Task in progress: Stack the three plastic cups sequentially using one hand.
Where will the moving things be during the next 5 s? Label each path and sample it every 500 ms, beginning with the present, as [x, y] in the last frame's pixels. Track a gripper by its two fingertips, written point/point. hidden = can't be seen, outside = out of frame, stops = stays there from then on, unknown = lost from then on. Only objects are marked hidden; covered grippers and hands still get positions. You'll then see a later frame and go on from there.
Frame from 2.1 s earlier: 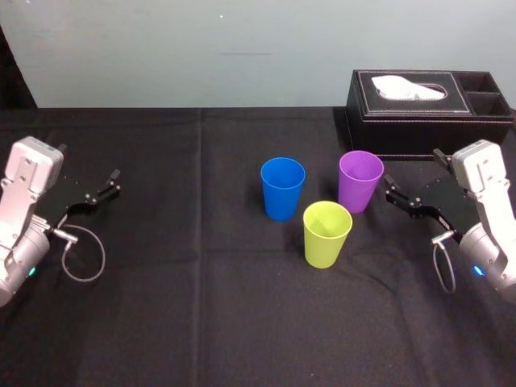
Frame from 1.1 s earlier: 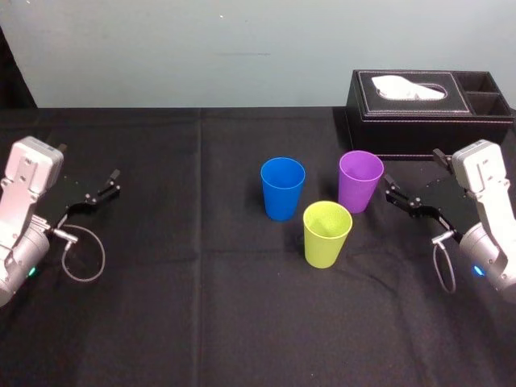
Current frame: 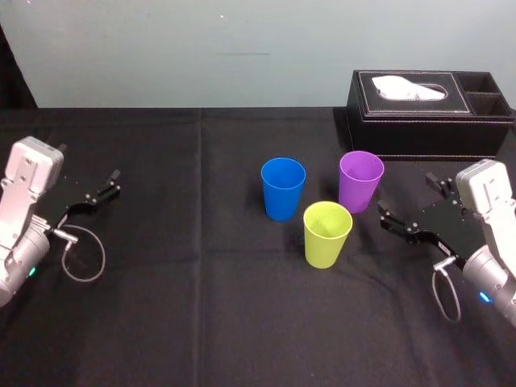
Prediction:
purple plastic cup: [359, 181] [359, 181] [359, 181] [359, 181] [359, 181] [359, 181] [359, 181] [359, 181] [360, 179] [363, 168] [362, 125]
robot's right gripper: [380, 203]/[424, 179] [364, 204]/[406, 183] [354, 200]/[395, 180] [347, 196]/[388, 177] [341, 193]/[382, 175] [342, 192]/[383, 175] [337, 185]/[378, 170] [338, 180]/[379, 166] [340, 179]/[375, 167] [344, 171]/[375, 160] [340, 122]/[371, 110]

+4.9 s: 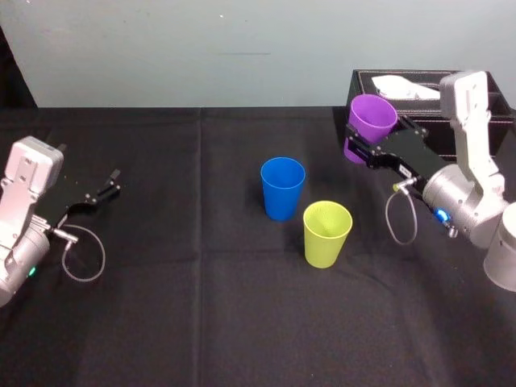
purple plastic cup: [369, 127] [331, 114] [298, 126] [293, 138] [292, 140] [287, 143] [285, 149] [283, 152] [282, 181] stops
robot's right gripper: [348, 126]/[379, 115] [306, 114]/[337, 100] [275, 130]/[304, 111] [272, 141]/[300, 122] [271, 143]/[299, 124] [267, 147]/[295, 127] [266, 154]/[293, 135] [264, 157]/[291, 137] [261, 160]/[296, 135] [261, 158]/[298, 131] [282, 160]/[320, 133]

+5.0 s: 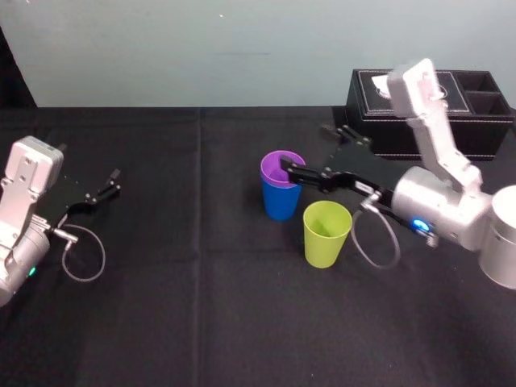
robot's right gripper: [282, 160]/[320, 133] [331, 213]/[369, 182] [348, 253]/[389, 224] [334, 271]/[374, 243] [325, 270]/[364, 243] [316, 263]/[355, 238] [310, 259]/[350, 234] [306, 255]/[346, 231] [300, 246]/[341, 224] [300, 239]/[341, 219] [296, 234]/[337, 215]

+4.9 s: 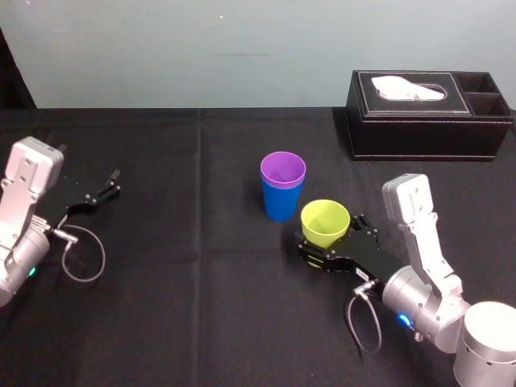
lime green plastic cup: [324, 232] [325, 232] [326, 230] [333, 214] [322, 173] [306, 134] [293, 126] [287, 129] [286, 131] [285, 135] [284, 139]
robot's right gripper: [297, 234]/[338, 215] [296, 234]/[336, 215] [301, 231]/[330, 217] [306, 217]/[337, 201] [299, 165]/[332, 148] [275, 133]/[308, 117] [265, 127]/[297, 112] [259, 131]/[290, 116] [260, 133]/[290, 118] [259, 137]/[290, 122] [258, 140]/[288, 125]

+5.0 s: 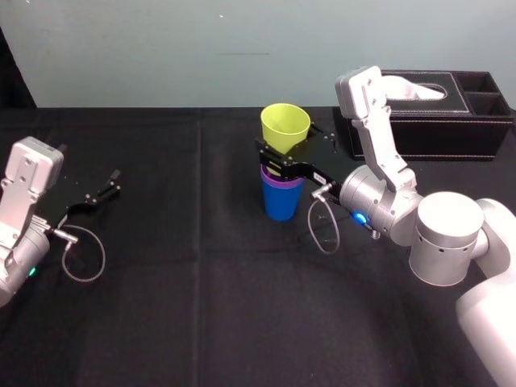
lime green plastic cup: [284, 139] [284, 141] [284, 143] [284, 145] [283, 148] [284, 152] [284, 152] [284, 152] [282, 175] stops
robot's right gripper: [258, 140]/[288, 125] [259, 142]/[289, 127] [259, 144]/[289, 129] [258, 146]/[287, 131] [259, 151]/[288, 135] [260, 155]/[289, 140] [260, 155]/[289, 140] [259, 155]/[289, 140] [255, 157]/[294, 138] [254, 158]/[295, 137] [264, 146]/[306, 126]

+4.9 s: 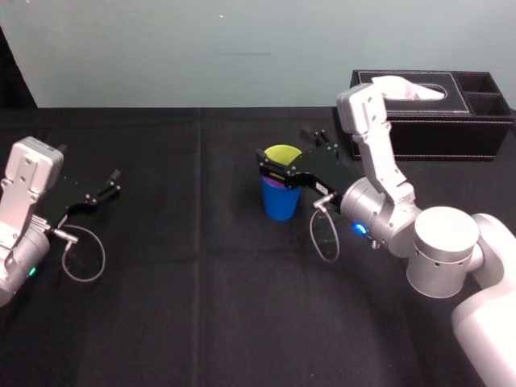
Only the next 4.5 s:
robot's right gripper: [259, 151]/[301, 131] [292, 130]/[338, 114] [339, 148]/[386, 136] [343, 182]/[389, 170] stops

